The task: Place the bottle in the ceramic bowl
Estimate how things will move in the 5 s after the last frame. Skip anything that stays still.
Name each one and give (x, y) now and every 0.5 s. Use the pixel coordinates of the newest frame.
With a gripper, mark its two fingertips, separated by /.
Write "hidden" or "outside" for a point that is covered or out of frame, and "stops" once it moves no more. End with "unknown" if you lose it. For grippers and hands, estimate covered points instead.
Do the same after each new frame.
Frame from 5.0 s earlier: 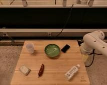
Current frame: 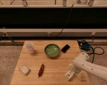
clear plastic bottle with white label: (72, 72) (72, 71) (72, 70) (71, 68) (71, 67) (71, 65) (70, 64) (70, 63) (70, 61) (69, 60) (69, 58)
robot's right gripper: (78, 78)/(69, 67) (78, 78)/(68, 68) (75, 76)/(70, 71) (73, 73)/(73, 73) (73, 73)/(73, 72) (74, 71)/(73, 70) (74, 68)/(74, 68) (74, 66)/(73, 65) (73, 64)/(72, 63) (71, 61)/(70, 61) (69, 59)/(68, 58)

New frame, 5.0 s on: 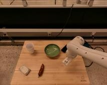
clear plastic bottle with white label: (69, 58) (68, 57) (67, 56) (65, 55) (64, 54) (63, 53) (62, 52) (60, 51) (59, 50) (58, 49) (57, 48)
robot's right gripper: (69, 59)/(68, 58) (66, 56)/(66, 56) (64, 54)/(64, 53) (63, 52)/(62, 52) (61, 51)/(61, 51) (60, 50)/(59, 50) (58, 49)/(58, 49) (58, 49)/(57, 49) stops

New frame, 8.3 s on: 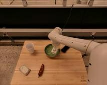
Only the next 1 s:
robot's right gripper: (58, 49)/(53, 47) (58, 49)/(52, 47) (59, 51)/(50, 47)

